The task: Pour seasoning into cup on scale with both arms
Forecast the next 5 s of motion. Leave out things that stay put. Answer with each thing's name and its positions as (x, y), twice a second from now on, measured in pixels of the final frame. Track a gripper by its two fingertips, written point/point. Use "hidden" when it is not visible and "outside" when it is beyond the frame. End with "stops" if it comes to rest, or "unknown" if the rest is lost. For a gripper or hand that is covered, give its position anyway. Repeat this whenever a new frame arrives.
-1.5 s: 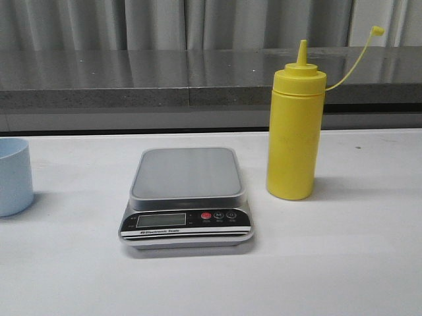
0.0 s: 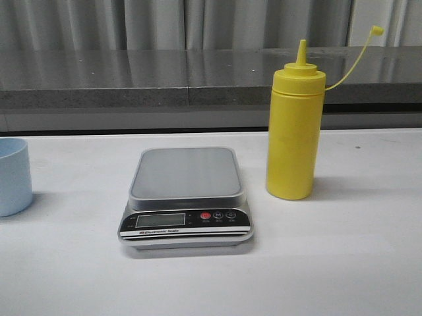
light blue cup: (5, 176) (5, 176) (5, 176) (5, 176) (3, 175) (27, 154) (94, 105) (164, 107) (177, 135) (180, 136) (178, 138)
robot's left gripper: outside outside outside outside outside outside (30, 62)/(33, 62) (140, 81)/(142, 81) (158, 110)/(159, 110) (159, 110)/(161, 110) (154, 112)/(164, 112)

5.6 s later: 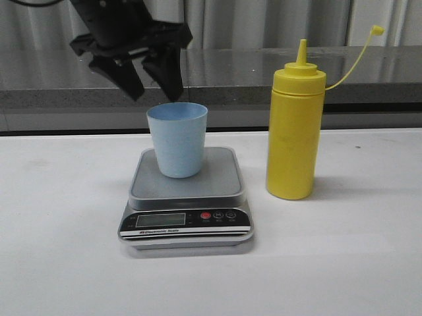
robot's left gripper: (142, 91)/(173, 90) outside outside outside stops
robot's right gripper: outside outside outside outside outside outside outside outside (382, 81)/outside (325, 107)/(371, 102) (302, 131)/(343, 125)

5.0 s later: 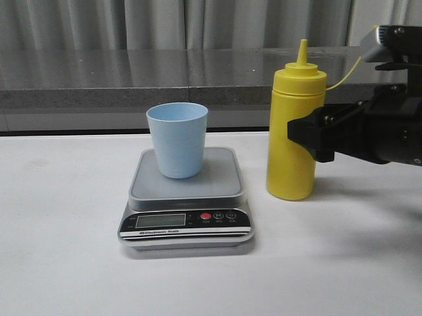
yellow squeeze bottle: (295, 129) (295, 129) (296, 128) (298, 121) (302, 98) (287, 88) (277, 85) (276, 83) (269, 72) (263, 70) (275, 82)
robot's right gripper: (302, 131)/(343, 125) (282, 124)/(321, 118) (278, 125)/(311, 120) (279, 121)/(310, 116) (287, 100)/(315, 81) (273, 95)/(288, 62) (264, 101)/(265, 64) (267, 100)/(259, 63) (254, 89)/(242, 53) (252, 89)/(240, 51) (264, 99)/(269, 62)

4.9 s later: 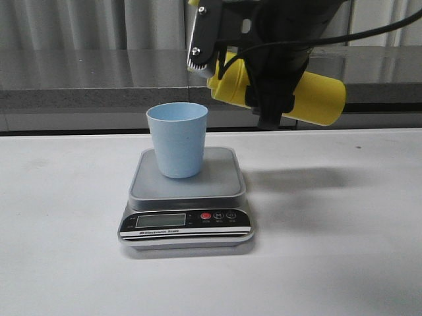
yellow squeeze bottle: (274, 89) (281, 32) (300, 52) (308, 83) (302, 118) (300, 123) (302, 125) (307, 128) (311, 130) stops
robot's right gripper: (260, 103)/(264, 66) (254, 22)/outside (279, 33)/(314, 23) (291, 72)/(327, 66) (281, 118)/(314, 110) (280, 119)/(313, 112) (277, 119)/(314, 110) (285, 133)/(324, 124) (294, 145)/(333, 135) (309, 152)/(350, 142) (381, 126)/outside

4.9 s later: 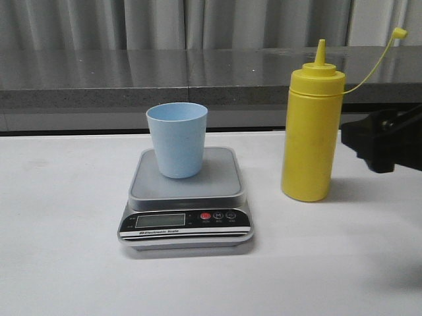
robot's right gripper: (355, 135)/(404, 128) outside outside outside outside outside outside outside stops

